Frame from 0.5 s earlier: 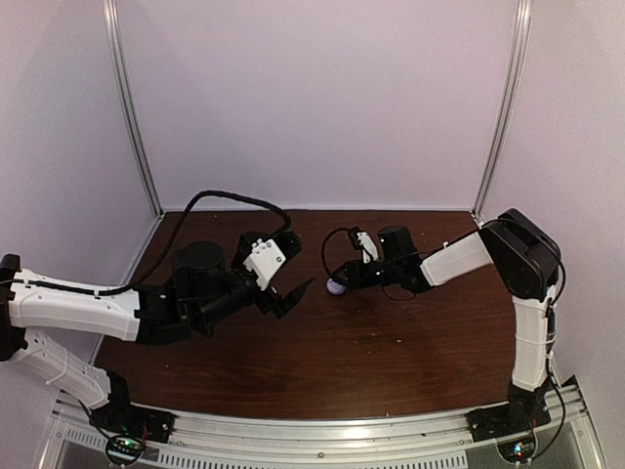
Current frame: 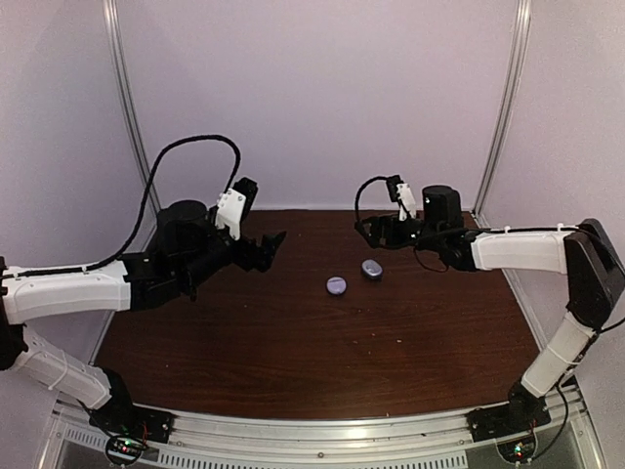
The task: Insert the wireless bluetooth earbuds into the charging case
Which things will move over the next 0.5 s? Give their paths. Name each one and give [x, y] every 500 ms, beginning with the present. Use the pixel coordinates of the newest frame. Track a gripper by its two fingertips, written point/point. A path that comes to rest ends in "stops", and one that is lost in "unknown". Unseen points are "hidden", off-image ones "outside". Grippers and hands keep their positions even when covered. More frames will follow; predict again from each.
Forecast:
robot's left gripper: [248, 213]/[284, 233] [226, 228]/[256, 231]
robot's right gripper: [357, 226]/[383, 221] [405, 247]/[433, 244]

